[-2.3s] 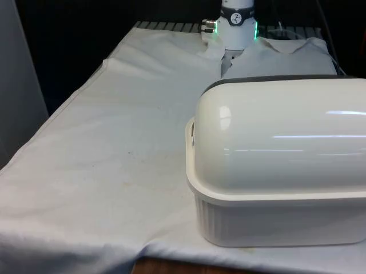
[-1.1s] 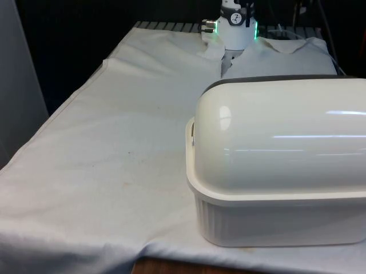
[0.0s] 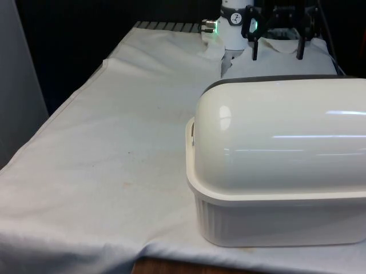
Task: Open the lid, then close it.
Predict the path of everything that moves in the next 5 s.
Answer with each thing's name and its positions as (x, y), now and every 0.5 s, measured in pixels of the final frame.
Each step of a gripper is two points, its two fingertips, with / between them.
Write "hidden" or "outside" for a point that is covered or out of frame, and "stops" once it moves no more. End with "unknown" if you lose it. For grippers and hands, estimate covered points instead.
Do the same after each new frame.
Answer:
black gripper: (254, 59)/(299, 58) (246, 75)/(290, 74) (243, 86)/(287, 85) (243, 94)/(287, 93) (246, 101)/(285, 100) (262, 105)/(275, 105) (269, 106)/(274, 106) (274, 105)/(280, 105) (280, 105)/(285, 105) (281, 104)/(286, 104) (280, 96)/(285, 96)

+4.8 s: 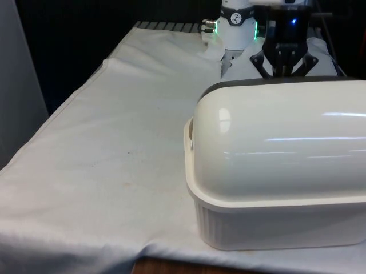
black gripper: (279, 101)/(284, 101) (281, 87)/(286, 87) (284, 77)/(290, 77) (286, 73)/(293, 73) (289, 67)/(296, 67) (294, 45)/(302, 45) (298, 21)/(305, 21) (292, 11)/(314, 12) (277, 2)/(335, 7) (275, 20)/(341, 25) (275, 44)/(338, 49)

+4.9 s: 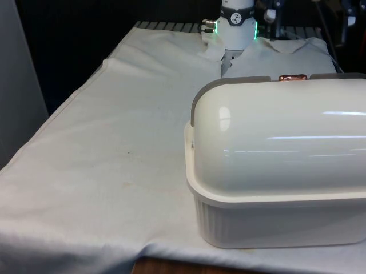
black gripper: (273, 39)/(341, 45) (285, 61)/(328, 63) (305, 67)/(313, 67) (305, 73)/(313, 73) (305, 79)/(313, 79) (303, 81)/(310, 81) (299, 81)/(306, 81) (295, 81)/(301, 82) (288, 78)/(295, 79) (287, 82)/(293, 83) (285, 83)/(291, 84)

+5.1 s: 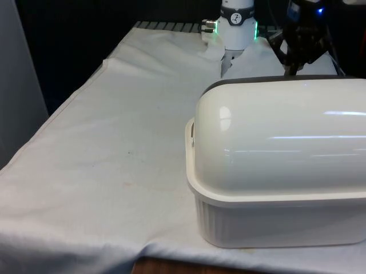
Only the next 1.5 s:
black gripper: (285, 83)/(290, 84) (284, 73)/(289, 74) (281, 69)/(287, 70) (277, 70)/(283, 71)

